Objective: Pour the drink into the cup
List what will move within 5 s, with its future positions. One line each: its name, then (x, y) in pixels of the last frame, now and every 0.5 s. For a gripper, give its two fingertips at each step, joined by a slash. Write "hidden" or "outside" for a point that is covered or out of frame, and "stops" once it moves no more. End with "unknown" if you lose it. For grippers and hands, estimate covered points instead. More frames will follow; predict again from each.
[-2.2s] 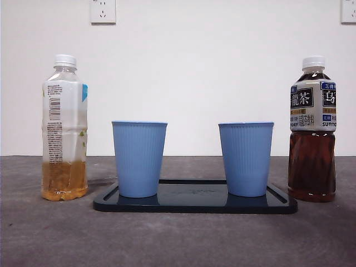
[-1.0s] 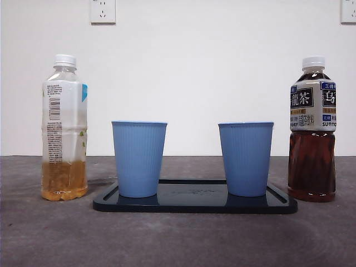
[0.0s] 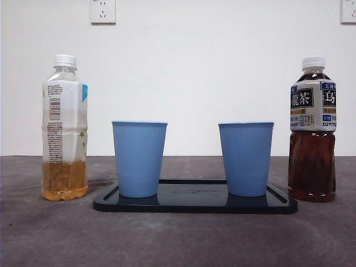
dark oolong tea bottle: (313, 131) (313, 131) (313, 131) (313, 131) (314, 131) (319, 119) (326, 73) (336, 59) (329, 73) (321, 85) (318, 84)
right gripper: outside (345, 84)/(355, 108) (310, 126)/(348, 140) (292, 138)/(337, 150) (292, 141)/(326, 149) (300, 131)/(324, 136) (315, 84)/(335, 87) (349, 78)/(352, 77) (351, 90)/(354, 87) (346, 97)/(352, 93) (342, 97)/(349, 94)

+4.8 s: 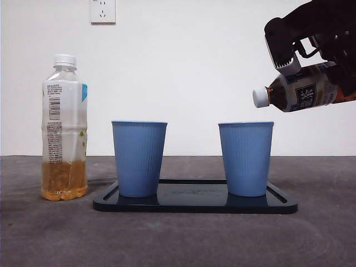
dark oolong tea bottle: (320, 85) (316, 82) (314, 50) (312, 89) (309, 123) (311, 131) (320, 131) stops
clear bottle of yellow drink: (65, 130) (65, 130) (65, 130) (65, 130) (65, 130) (65, 130) (65, 130) (65, 130) (65, 130) (64, 130) (53, 128)
left gripper: outside outside outside outside outside outside outside (52, 104)/(2, 125) (80, 134)/(33, 147) (89, 149)/(53, 157) (72, 149)/(48, 153)
right gripper: (345, 96)/(351, 92) (336, 97)/(344, 95) (305, 65)/(325, 67) (296, 101)/(319, 102) (294, 135)/(316, 136) (291, 143)/(323, 145) (292, 143)/(336, 152) (303, 102)/(351, 133) (294, 54)/(340, 98) (291, 52)/(335, 97) (291, 52)/(337, 97)

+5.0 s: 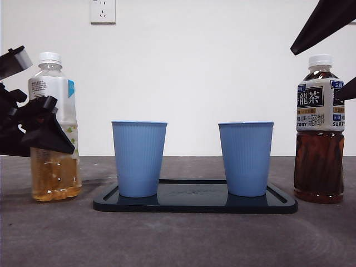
clear bottle of yellow drink: (54, 130) (35, 88) (26, 59) (36, 61) (50, 79) (54, 86) (60, 82) (57, 34) (54, 75) (64, 122) (67, 130)
left gripper: (73, 151)/(49, 155) (34, 112)/(17, 112) (8, 83)/(2, 81) (11, 80)/(8, 76) (24, 92)/(19, 88) (28, 99)/(22, 94) (40, 97)/(31, 95) (65, 54)/(44, 54) (73, 98)/(49, 100) (82, 144)/(59, 147) (86, 153)/(58, 155)
right gripper: (291, 52)/(337, 97) (292, 53)/(334, 94) (292, 52)/(331, 92) (286, 31)/(317, 85) (280, 9)/(303, 79) (278, 3)/(299, 77) (278, 3)/(299, 77) (278, 4)/(300, 77) (278, 4)/(300, 77) (278, 10)/(302, 80) (279, 17)/(305, 83)

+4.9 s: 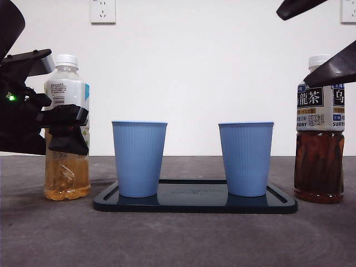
left gripper: (87, 153)/(62, 155) (78, 149)/(28, 151) (47, 100)/(4, 115) (11, 61)/(0, 83) (4, 55)/(0, 78) outside outside outside outside outside outside
right gripper: (279, 15)/(304, 82) (280, 35)/(312, 87) (292, 64)/(335, 92) (315, 80)/(353, 103) (317, 79)/(355, 104) (316, 79)/(355, 103) (316, 79)/(355, 103) (316, 79)/(355, 103) (318, 78)/(355, 103) outside outside

